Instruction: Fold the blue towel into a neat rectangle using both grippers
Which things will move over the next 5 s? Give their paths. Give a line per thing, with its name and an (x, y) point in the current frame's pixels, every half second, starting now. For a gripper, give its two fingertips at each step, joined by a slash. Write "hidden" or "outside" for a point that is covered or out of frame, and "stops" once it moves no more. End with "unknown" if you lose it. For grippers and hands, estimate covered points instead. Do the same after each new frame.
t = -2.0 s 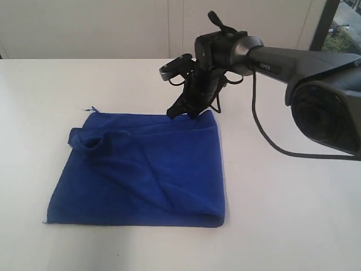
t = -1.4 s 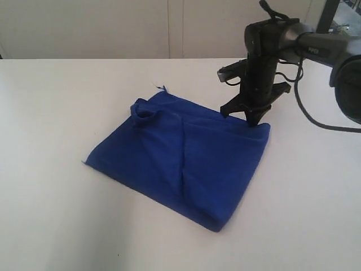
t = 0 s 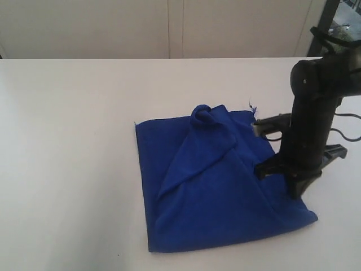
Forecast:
blue towel: (214, 183) (214, 183) (215, 182) (219, 177) stops
robot's left gripper: outside outside outside outside outside outside outside (38, 131)/(40, 130) (142, 157)/(144, 157) (149, 169)/(151, 169) (159, 176)/(161, 177)
robot's right gripper: (292, 199)/(292, 199) (256, 115)/(256, 115) (252, 117)/(252, 117) (260, 103)/(260, 103) (279, 101)/(279, 101) (288, 129)/(288, 129) (292, 120)/(292, 120) (291, 119)/(291, 120) stops

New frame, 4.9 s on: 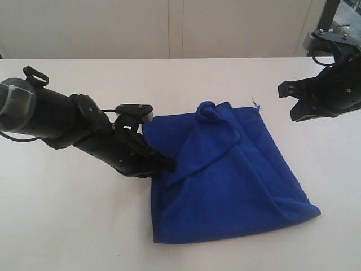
blue towel: (220, 177) (212, 174) (198, 172) (187, 172) stops
robot's left gripper: (160, 176)/(162, 177) (149, 171)/(151, 171) (126, 163)/(128, 163) (119, 164)/(121, 164) (119, 167)/(121, 167) (115, 139)/(117, 139) (84, 118)/(86, 119) (110, 88)/(112, 89) (144, 102)/(146, 102) (137, 111)/(139, 112) (134, 116)/(136, 117)
robot's right gripper: (291, 117)/(291, 117) (291, 117)/(291, 117) (291, 117)/(291, 117) (291, 117)/(291, 117) (291, 117)/(291, 117) (290, 111)/(290, 111) (287, 119)/(287, 119) (284, 118)/(284, 118) (246, 113)/(246, 113) (206, 123)/(216, 125) (199, 134)/(208, 135)

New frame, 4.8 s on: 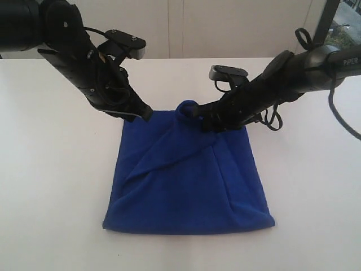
robot's left gripper: (135, 115)/(136, 116) (133, 117)/(135, 117) (132, 119)/(134, 120) (132, 120)/(134, 121) (132, 120)/(134, 121) (132, 120)/(134, 121) (130, 119)/(132, 120) (128, 113)/(130, 114) (132, 105)/(134, 106) stops
robot's right gripper: (200, 129)/(212, 130) (197, 123)/(205, 123) (190, 128)/(198, 128) (204, 134)/(205, 134) (165, 133)/(166, 133) (159, 142)/(160, 142) (154, 138)/(165, 139) (196, 103)/(211, 106) (205, 84)/(220, 88) (204, 101)/(219, 104) (209, 107)/(210, 107)

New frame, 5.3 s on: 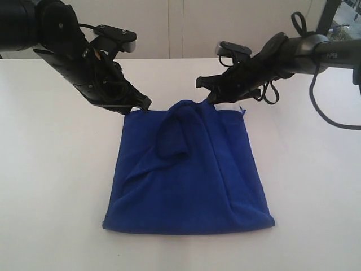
blue towel: (187, 174) (187, 173) (188, 172) (188, 172) (189, 172) (189, 172) (190, 170) (190, 166) (191, 163) (189, 160) (191, 166)
robot's left gripper: (131, 108)/(132, 109) (112, 141)/(114, 141) (123, 129)/(125, 130) (143, 135)/(162, 135) (160, 138)/(179, 137) (167, 144)/(186, 144) (170, 145)/(184, 143) (169, 143)/(171, 143) (138, 109)/(140, 110) (106, 101)/(109, 101) (101, 108)/(103, 109)
robot's right gripper: (209, 101)/(209, 101) (224, 92)/(225, 92) (229, 91)/(230, 91) (235, 93)/(236, 93) (257, 94)/(258, 94) (257, 95)/(258, 94) (258, 95)/(258, 95) (258, 94)/(258, 94) (268, 80)/(268, 80) (261, 54)/(262, 53) (271, 88)/(271, 88)

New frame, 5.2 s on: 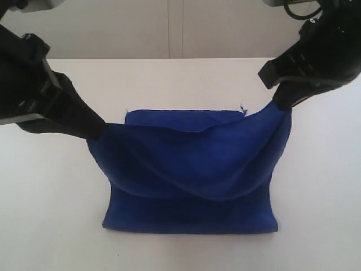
blue towel: (192, 168) (192, 176) (193, 183) (193, 185) (191, 171) (190, 159) (190, 158) (196, 164) (196, 183) (197, 195) (193, 196)
robot's left gripper: (88, 107)/(91, 107) (58, 119)/(60, 119) (58, 133)/(60, 133) (65, 126)/(67, 127) (90, 71)/(92, 72) (108, 59)/(111, 60) (102, 65)/(105, 66) (84, 83)/(86, 84) (53, 105)/(55, 105) (55, 116)/(56, 116) (41, 127)/(43, 126)
robot's right gripper: (276, 104)/(277, 104) (296, 111)/(296, 111) (297, 122)/(298, 121) (299, 120)/(300, 120) (281, 95)/(281, 95) (273, 72)/(273, 72) (272, 78)/(272, 78) (306, 103)/(306, 103) (326, 126)/(326, 125) (319, 148)/(319, 148) (309, 144)/(310, 144)

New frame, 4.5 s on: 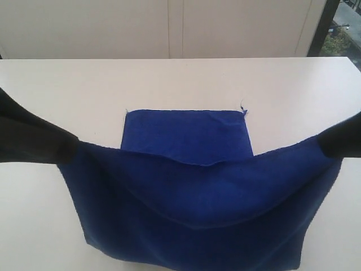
blue towel: (197, 195) (194, 196) (190, 197) (189, 187) (186, 178) (190, 168) (188, 171) stops
robot's left gripper: (56, 118)/(57, 118) (43, 127)/(44, 126) (91, 102)/(93, 102) (118, 96)/(120, 96) (119, 83)/(122, 83) (131, 87)/(133, 87) (130, 94)/(132, 94) (132, 101)/(134, 101) (132, 107)/(134, 107) (129, 106)/(139, 106) (126, 104)/(141, 104)
robot's right gripper: (319, 148)/(320, 147) (310, 146)/(310, 146) (271, 117)/(272, 117) (252, 106)/(253, 106) (245, 93)/(246, 93) (243, 73)/(243, 73) (238, 86)/(238, 86) (233, 89)/(234, 89) (232, 97)/(232, 97) (231, 99)/(232, 99) (243, 98)/(243, 98)

